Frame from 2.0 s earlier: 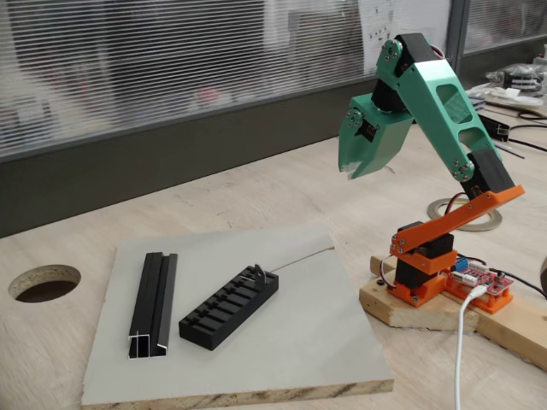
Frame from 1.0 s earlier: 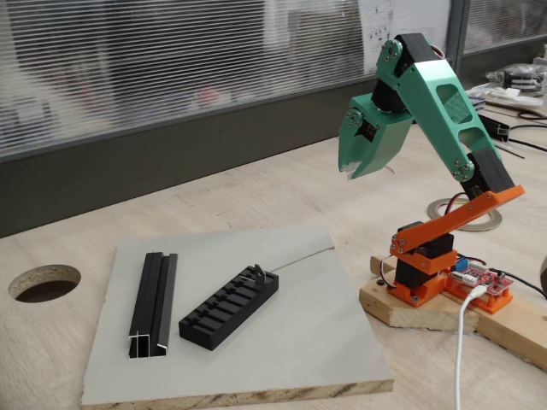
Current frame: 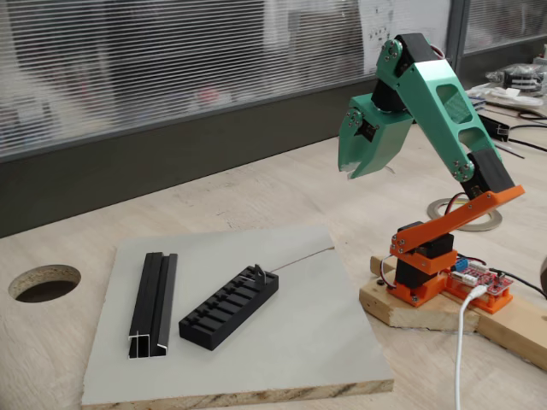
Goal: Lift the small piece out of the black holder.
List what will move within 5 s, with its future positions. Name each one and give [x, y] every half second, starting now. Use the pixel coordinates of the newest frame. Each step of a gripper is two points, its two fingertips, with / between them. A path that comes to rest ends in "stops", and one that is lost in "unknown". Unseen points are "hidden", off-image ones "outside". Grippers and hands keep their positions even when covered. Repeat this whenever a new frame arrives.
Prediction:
gripper: [376, 187]/[370, 182] [350, 204]/[348, 199] [334, 237]/[339, 233] [329, 239]/[336, 234] [290, 249]/[297, 246] [291, 264]/[298, 260] [291, 277]/[297, 272] [291, 277]/[297, 272] [290, 275]/[297, 270] [290, 268]/[298, 264] [289, 276]/[296, 272]

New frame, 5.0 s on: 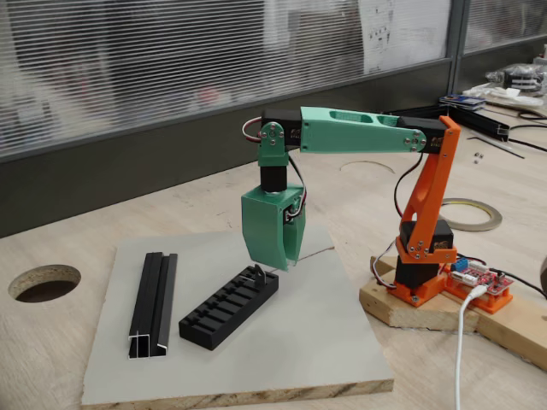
gripper: [289, 276]/[296, 272] [289, 276]/[310, 264] [266, 279]/[289, 268] [277, 290]/[300, 278] [281, 299]/[302, 285] [266, 298]/[288, 287] [267, 299]/[289, 287] [275, 299]/[297, 286] [275, 299]/[297, 286] [275, 299]/[296, 287] [276, 299]/[283, 294]

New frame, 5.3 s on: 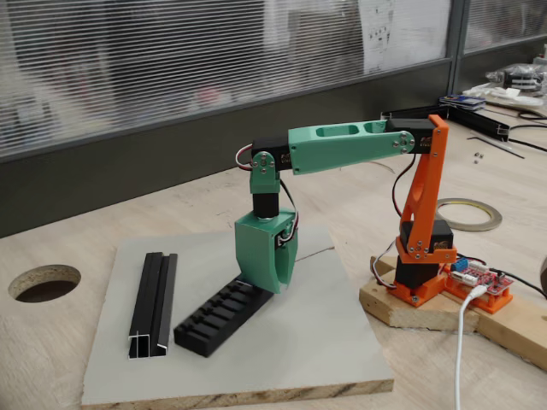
small metal bracket: [252, 281] [250, 276] [247, 238] [256, 178] [264, 153] [264, 145] [263, 126] [264, 120] [264, 117] stops
gripper: [276, 299]/[282, 295] [276, 294]/[279, 292] [267, 259]/[270, 259] [273, 184]/[275, 185] [277, 176]/[280, 177] [277, 176]/[280, 177] [274, 149]/[276, 151] [274, 143]/[276, 144] stops

